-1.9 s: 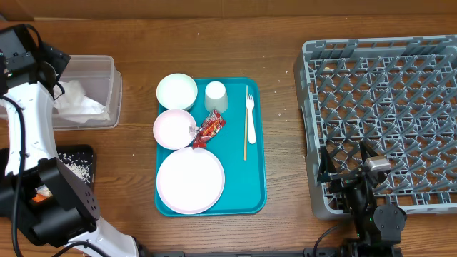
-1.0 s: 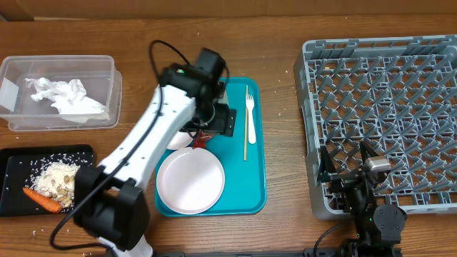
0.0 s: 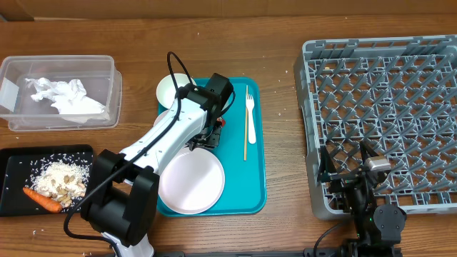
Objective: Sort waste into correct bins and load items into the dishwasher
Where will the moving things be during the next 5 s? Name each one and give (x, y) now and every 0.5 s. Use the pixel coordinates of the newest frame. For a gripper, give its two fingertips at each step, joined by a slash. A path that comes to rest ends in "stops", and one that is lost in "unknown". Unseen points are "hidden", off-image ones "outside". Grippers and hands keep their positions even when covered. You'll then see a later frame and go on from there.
red snack wrapper: (209, 129) hidden (216, 114) (88, 71) (83, 86) (88, 91) stops
robot's left gripper: (191, 140)/(204, 142) (197, 142)/(197, 142) (206, 128)/(206, 128) (89, 75)/(89, 75) (80, 96)/(87, 77) (61, 102)/(80, 66) (43, 127)/(65, 86) (45, 131)/(59, 92) stops
robot's right gripper: (323, 146)/(360, 141) (323, 146)/(360, 141) (323, 146)/(360, 141) (323, 146)/(360, 141) (323, 146)/(360, 141) (323, 146)/(360, 141) (323, 146)/(360, 141) (309, 157)/(340, 138) (332, 149)/(368, 120) (273, 43)/(303, 23) (206, 67)/(236, 54)

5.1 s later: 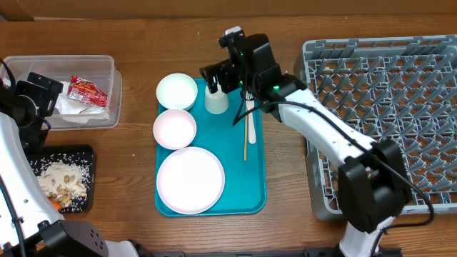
white cup: (216, 98) (216, 98) (216, 98) (216, 98) (216, 98) (216, 98) (218, 94) (282, 57) (360, 68) (381, 73) (373, 70)
robot's right gripper: (203, 72)/(232, 59) (201, 91)/(228, 78) (206, 92)/(234, 81) (207, 91)/(230, 82) (207, 96)/(231, 87) (208, 95)/(230, 87) (210, 93)/(230, 87) (271, 47)/(293, 47) (382, 52)/(406, 62) (392, 60)/(419, 73) (362, 47)/(389, 56)

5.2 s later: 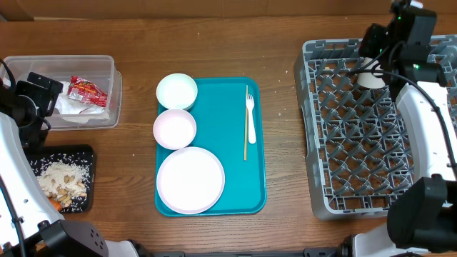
pink bowl: (174, 129) (174, 129) (174, 129) (174, 129) (174, 129) (174, 129) (174, 129) (175, 129) (182, 127) (199, 121) (220, 112)
robot's right gripper: (370, 33)/(381, 36) (381, 46)/(381, 46) (381, 57)/(381, 57) (383, 65)/(385, 65) (280, 43)/(310, 45) (184, 115)/(211, 104) (186, 125)/(203, 120) (189, 126)/(206, 122) (202, 127)/(204, 127) (227, 119)/(227, 119) (241, 108)/(267, 107)

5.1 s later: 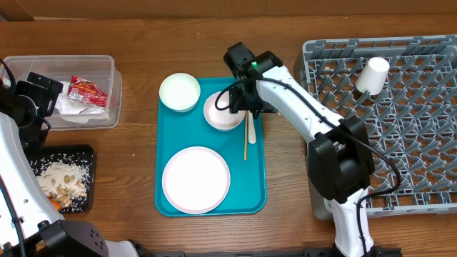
pink bowl: (224, 111) (224, 111) (224, 111) (224, 111) (225, 110) (279, 85) (373, 71) (386, 81) (369, 86) (358, 92) (360, 99)
robot's right gripper: (240, 108)/(266, 106) (200, 119)/(219, 107) (204, 127)/(215, 118) (209, 127)/(215, 122) (214, 122)/(214, 122) (248, 77)/(248, 77) (401, 50)/(401, 50) (379, 76)/(379, 76) (367, 77)/(367, 77) (363, 80)/(363, 80) (371, 83)/(371, 83)

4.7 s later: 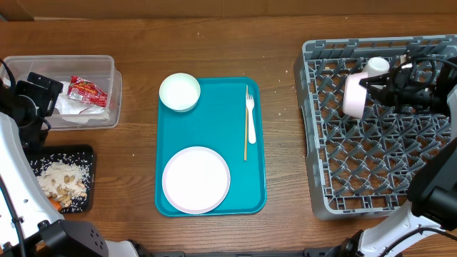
pink bowl: (356, 95) (363, 102) (371, 109) (379, 116) stops
white bowl: (180, 92) (180, 92) (180, 92) (180, 92) (180, 92) (180, 92) (181, 94) (190, 94) (222, 88) (226, 93) (226, 93)
robot's right gripper: (359, 84)/(359, 84) (378, 84)/(378, 87) (408, 86)/(410, 89) (374, 72)/(384, 81) (216, 58)/(241, 54) (191, 91)/(209, 90) (198, 95)/(210, 95) (207, 100)/(208, 100) (239, 80)/(243, 81) (212, 88)/(222, 86) (206, 105)/(216, 101)

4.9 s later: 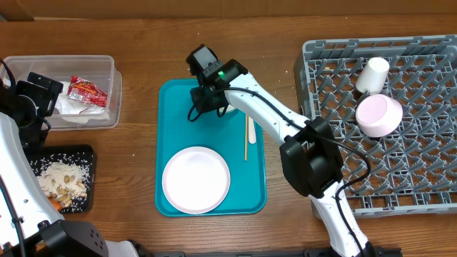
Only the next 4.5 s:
white bowl: (226, 93) (226, 93) (312, 77) (399, 62) (425, 55) (416, 54) (411, 51) (405, 49) stops
robot's right gripper: (203, 104)/(213, 101) (213, 102)/(214, 102) (223, 76)/(223, 76) (396, 33)/(396, 33) (435, 42)/(435, 42) (416, 49)/(416, 49) (415, 49)/(415, 49) (434, 62)/(434, 64) (442, 60)/(444, 65) (406, 57)/(406, 58)

